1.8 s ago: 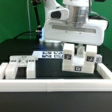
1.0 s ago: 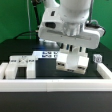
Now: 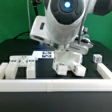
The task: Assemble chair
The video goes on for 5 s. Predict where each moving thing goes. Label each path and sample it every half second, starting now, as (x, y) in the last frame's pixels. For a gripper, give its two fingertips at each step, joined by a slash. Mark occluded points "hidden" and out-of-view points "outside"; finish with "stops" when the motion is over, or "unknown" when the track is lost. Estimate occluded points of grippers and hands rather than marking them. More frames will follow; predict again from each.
white chair seat with legs: (68, 61) (68, 62) (68, 63) (67, 63) (67, 63) (67, 63) (67, 63) (67, 63) (67, 63) (67, 63) (68, 63)
gripper: (50, 45)/(66, 50) (48, 51)/(65, 56) (48, 52)/(64, 57) (46, 52)/(63, 57) (47, 55)/(65, 60) (49, 52)/(69, 56) (48, 53)/(69, 55) (37, 50)/(57, 51) (30, 49)/(50, 49) (23, 50)/(42, 50) (15, 52)/(33, 52)

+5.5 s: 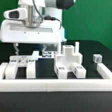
white chair seat with legs: (69, 63) (73, 63) (74, 62) stops
gripper: (20, 55)/(38, 55) (25, 56)/(43, 56) (22, 56)/(40, 56) (19, 55)/(38, 55) (19, 56)/(37, 55) (18, 57)/(37, 56) (19, 62)/(37, 61) (18, 63)/(36, 62) (21, 68)/(38, 66) (22, 71)/(39, 69) (23, 71)/(40, 70)

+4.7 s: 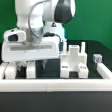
white chair backrest: (22, 65) (22, 65) (22, 65) (23, 64) (25, 59) (26, 53) (30, 49) (36, 43) (40, 40) (56, 34) (68, 33)
gripper: (22, 71)/(40, 70) (23, 72)/(41, 70) (27, 71)/(36, 70) (27, 71)/(35, 70) (31, 64)/(38, 64) (32, 56)/(41, 56) (35, 55)/(43, 54) (43, 47)/(52, 47) (45, 46)/(53, 45) (64, 38)/(73, 38) (73, 38)/(81, 38)

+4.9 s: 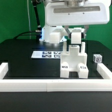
white chair seat with legs: (74, 62) (74, 62) (74, 62) (74, 62) (73, 62) (73, 62) (71, 62) (71, 62) (70, 62) stops
white chair backrest: (67, 33) (75, 34) (74, 35) (74, 36) (73, 38) (73, 40) (72, 43) (71, 44) (71, 46) (71, 48) (70, 49)
gripper: (72, 38)/(81, 38) (80, 39)/(89, 39) (80, 41)/(88, 41) (80, 41)/(88, 41) (80, 43)/(88, 43) (79, 44)/(87, 44) (77, 48)/(85, 48) (77, 49)/(85, 49) (76, 51)/(84, 51) (76, 54)/(84, 54) (75, 54)/(84, 54)

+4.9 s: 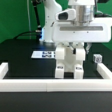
white chair backrest: (71, 48) (69, 49) (69, 49) (69, 49) (69, 49) (69, 49) (69, 49) (69, 49) (69, 49) (69, 49) (68, 49)
gripper: (76, 54)/(84, 54) (71, 54)/(88, 54) (70, 49)/(88, 49) (75, 37)/(93, 36) (78, 36)/(95, 36) (80, 37)/(97, 37) (87, 43)/(103, 44) (89, 47)/(105, 48) (86, 48)/(102, 50) (83, 49)/(99, 50) (81, 49)/(97, 50)

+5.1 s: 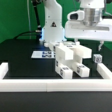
white chair seat with legs: (70, 63) (70, 62) (70, 62) (70, 62) (69, 63) (68, 64) (67, 65) stops
white chair backrest: (68, 49) (65, 49) (63, 49) (62, 49) (61, 50) (59, 51) (58, 51) stops
gripper: (80, 49)/(96, 51) (78, 50)/(94, 51) (76, 51)/(92, 53) (76, 51)/(92, 53) (75, 52)/(91, 53) (74, 54)/(90, 56) (74, 56)/(91, 58) (75, 54)/(91, 56) (82, 49)/(97, 51) (85, 48)/(100, 50) (85, 49)/(101, 49)

